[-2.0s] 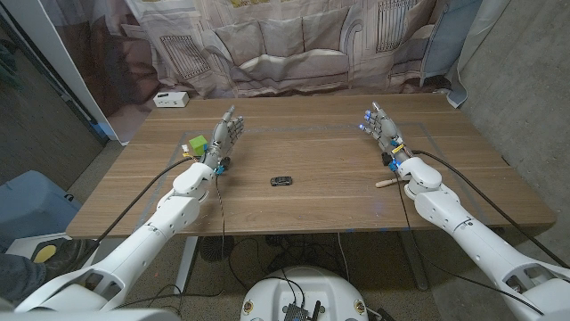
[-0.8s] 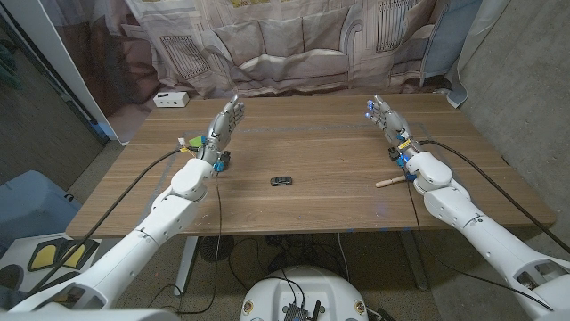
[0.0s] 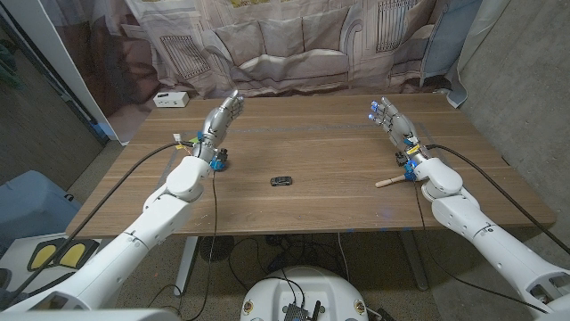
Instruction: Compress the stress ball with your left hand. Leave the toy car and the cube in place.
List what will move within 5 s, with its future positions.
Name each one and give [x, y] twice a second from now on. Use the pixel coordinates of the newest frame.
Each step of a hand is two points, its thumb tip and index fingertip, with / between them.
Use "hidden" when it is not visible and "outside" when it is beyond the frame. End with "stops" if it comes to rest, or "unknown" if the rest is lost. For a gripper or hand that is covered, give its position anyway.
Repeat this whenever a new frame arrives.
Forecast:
left robot hand: [237, 91]/[241, 98] [229, 95]/[232, 96] [225, 98]/[219, 99] [225, 99]/[216, 97] [227, 104]/[213, 97] [224, 108]/[206, 98] [223, 114]/[204, 101] [221, 122]/[205, 104] [220, 128]/[207, 109] [219, 133]/[209, 114] [217, 137]/[209, 117]
right robot hand: [384, 98]/[370, 117] [383, 99]/[370, 117] [378, 100]/[366, 118] [375, 100]/[364, 118] [374, 100]/[364, 119] [371, 101]/[363, 119] stops

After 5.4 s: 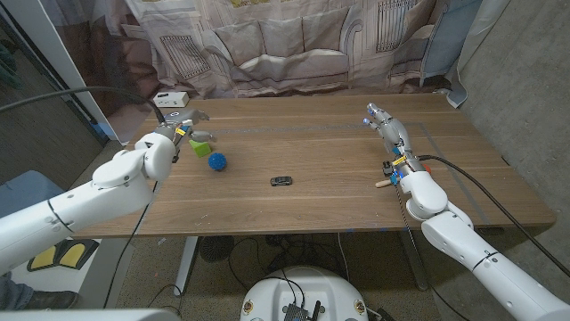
left robot hand: [216, 140]/[209, 119] [215, 148]/[212, 123] [216, 151]/[215, 129] [219, 155]/[219, 135] [222, 160]/[223, 141] [225, 165]/[227, 146] [225, 166]/[228, 148] [225, 167]/[228, 150] [223, 168]/[227, 153] stops

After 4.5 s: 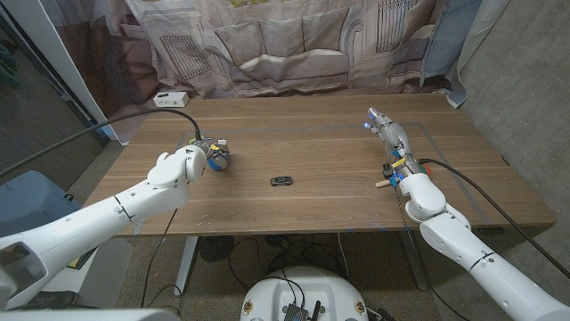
blue stress ball: [216, 162] [216, 163] [216, 164] [216, 165] [215, 164] [213, 160] [209, 150] [209, 145] stops
left robot hand: [223, 169]/[229, 154] [222, 170]/[229, 156] [221, 171]/[229, 158] [220, 170]/[229, 160] [220, 169]/[229, 160] [218, 164]/[227, 156] [216, 156]/[223, 146] [215, 150]/[223, 140] [218, 150]/[226, 143] stops

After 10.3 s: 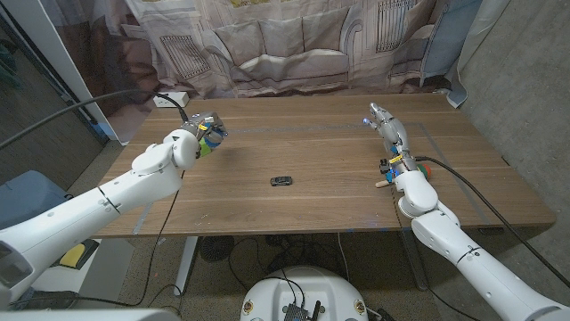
blue stress ball: [213, 139] [214, 137] [215, 136] [217, 139] [221, 144] [223, 147] [226, 151] [230, 155] stops
left robot hand: [221, 140]/[227, 135] [223, 139]/[227, 133] [224, 139]/[227, 133] [227, 143]/[230, 136] [230, 150]/[234, 142] [231, 153]/[235, 145] [234, 157]/[238, 149] [237, 162]/[241, 154] [239, 164]/[243, 156] [241, 165]/[245, 154] [244, 165]/[246, 151]

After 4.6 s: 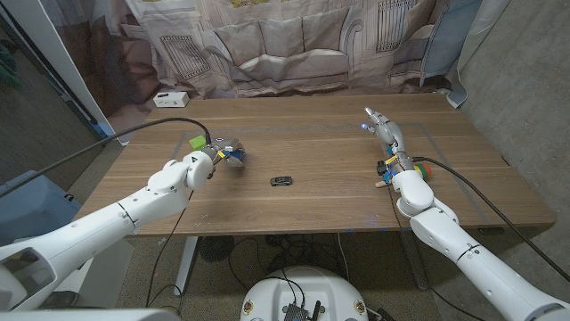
left robot hand: [241, 165]/[246, 154] [244, 165]/[246, 150] [247, 163]/[247, 145] [248, 157]/[246, 138] [252, 149]/[245, 133] [256, 139]/[246, 127] [262, 128]/[250, 117] [266, 114]/[258, 108] [268, 101]/[263, 102] [267, 93]/[267, 101] [267, 93]/[270, 101]

